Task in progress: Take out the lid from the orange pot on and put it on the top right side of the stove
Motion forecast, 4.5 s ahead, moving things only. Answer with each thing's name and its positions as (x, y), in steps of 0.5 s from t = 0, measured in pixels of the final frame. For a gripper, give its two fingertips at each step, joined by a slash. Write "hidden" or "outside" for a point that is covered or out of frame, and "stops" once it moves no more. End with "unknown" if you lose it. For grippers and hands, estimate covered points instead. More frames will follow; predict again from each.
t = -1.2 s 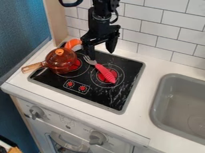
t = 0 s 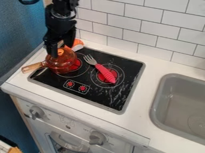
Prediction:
transparent orange lid: (61, 57) (61, 57) (61, 57) (61, 58) (61, 60) (79, 51) (114, 51) (131, 61) (130, 67) (131, 68)
black robot gripper: (54, 57)/(69, 48) (51, 58)/(64, 48) (52, 57)/(64, 49) (54, 57)/(64, 50) (55, 58)/(62, 52) (73, 48)/(81, 42) (108, 47)/(116, 42) (125, 57)/(134, 52) (126, 63)/(134, 59) (125, 64)/(135, 59)

